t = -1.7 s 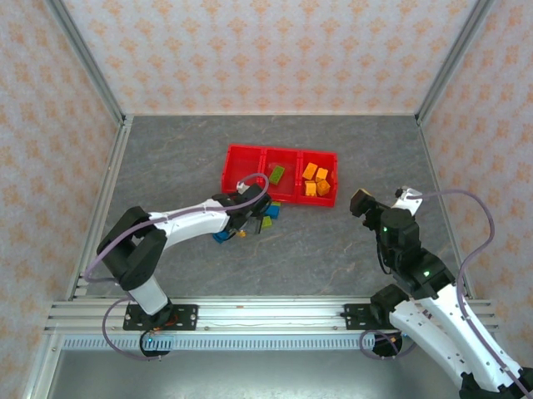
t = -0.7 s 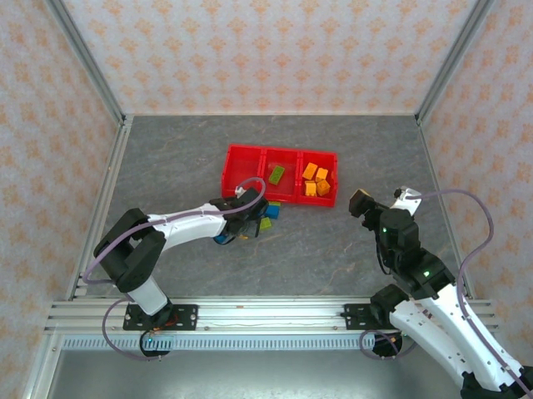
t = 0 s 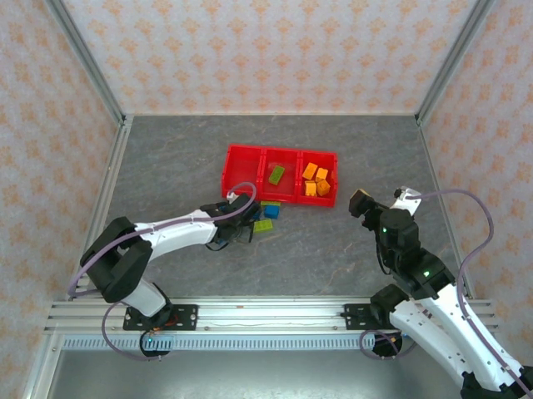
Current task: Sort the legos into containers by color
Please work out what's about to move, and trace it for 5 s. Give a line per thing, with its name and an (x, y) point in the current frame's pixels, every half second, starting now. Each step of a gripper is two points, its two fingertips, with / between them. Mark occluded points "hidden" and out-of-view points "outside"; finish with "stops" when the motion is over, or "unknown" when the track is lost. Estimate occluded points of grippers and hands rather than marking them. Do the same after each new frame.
robot's left gripper: (229, 228)/(246, 231) (231, 231)/(246, 233) (238, 236)/(253, 240) (241, 235)/(253, 238) (267, 195)/(280, 196) (302, 176)/(314, 178) (315, 164)/(326, 166) (305, 161)/(329, 165) (288, 153)/(317, 159) (260, 201)/(285, 214) (251, 220)/(272, 231)

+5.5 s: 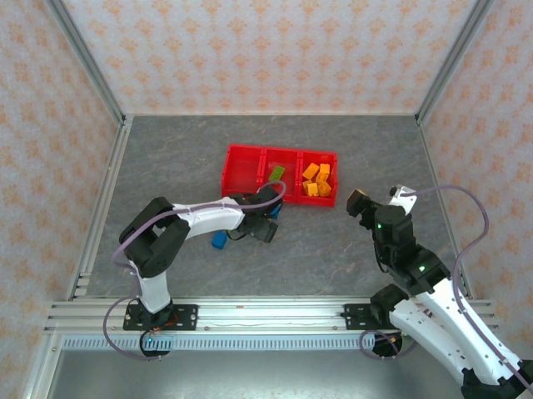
green lego brick: hidden hidden (261, 227) hidden hidden hidden hidden (283, 186) hidden (284, 185) (284, 185)
robot's left gripper: (246, 222)/(267, 232) (251, 222)/(269, 233) (254, 220)/(270, 233) (258, 222)/(270, 232) (265, 230)/(270, 234) (275, 193)/(282, 196) (279, 163)/(286, 165) (266, 160)/(288, 165) (254, 178)/(284, 182) (255, 206)/(282, 209) (263, 208)/(284, 210)

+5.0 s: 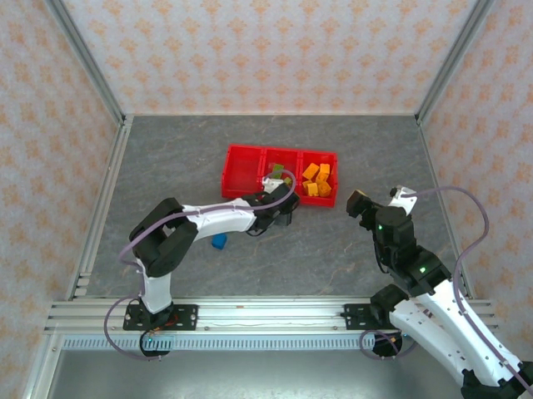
blue lego brick: hidden hidden hidden hidden (277, 218) hidden hidden hidden hidden (247, 161) (247, 161)
robot's left gripper: (263, 208)/(284, 211) (270, 202)/(290, 204) (265, 202)/(284, 204) (270, 205)/(285, 208) (266, 210)/(286, 212) (266, 217)/(284, 218) (273, 213)/(281, 213) (254, 163)/(263, 163) (237, 159)/(251, 159) (218, 161)/(249, 158) (238, 207)/(268, 208)

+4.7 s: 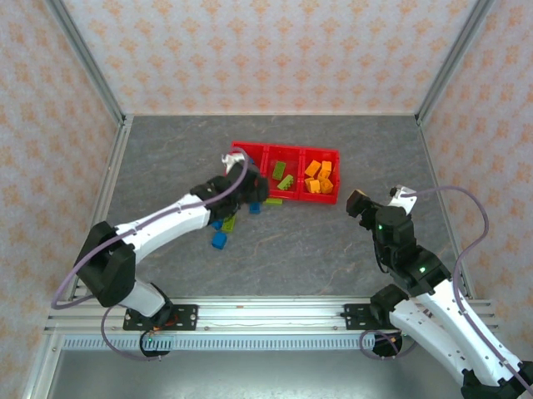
blue lego brick: (255, 205) hidden hidden hidden hidden hidden hidden hidden (247, 169) stops
robot's left gripper: (229, 184)/(260, 182) (240, 208)/(268, 209) (237, 204)/(258, 203) (242, 202)/(252, 202) (240, 199)/(249, 198) (242, 160)/(251, 160) (246, 159)/(256, 159) (234, 166)/(255, 166) (248, 192)/(277, 196) (250, 211)/(278, 216) (255, 204)/(281, 209)

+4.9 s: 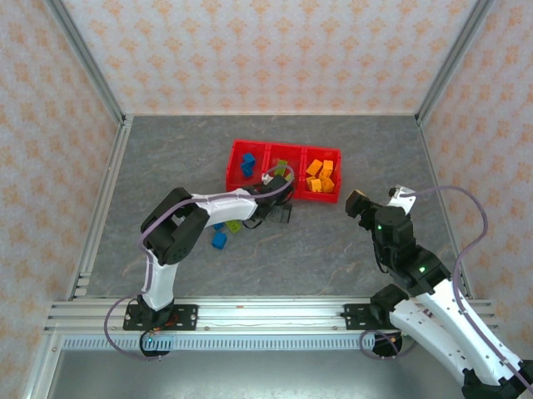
robot's left gripper: (255, 206)/(281, 211) (257, 196)/(283, 202) (260, 189)/(280, 193) (260, 193)/(279, 197) (265, 190)/(281, 192) (283, 151)/(299, 152) (271, 152)/(296, 153) (241, 158)/(272, 158) (220, 222)/(244, 217) (221, 226)/(244, 221) (233, 217)/(250, 214)

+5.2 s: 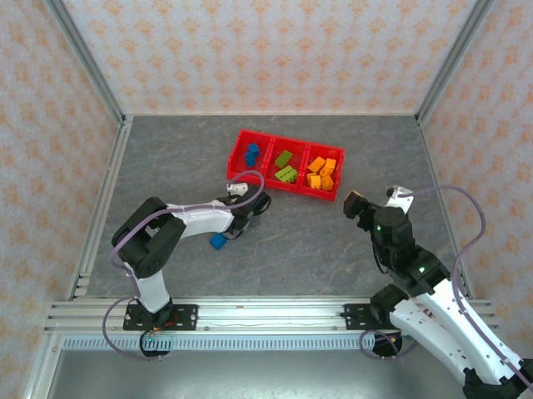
robot's left gripper: (237, 215)/(249, 213) (254, 198)/(262, 197) (268, 151)/(276, 152) (276, 148)/(284, 149) (270, 148)/(297, 151) (254, 144)/(285, 144) (212, 209)/(242, 202) (195, 239)/(222, 229) (200, 251)/(224, 244) (207, 248)/(229, 243) (211, 242)/(227, 237)

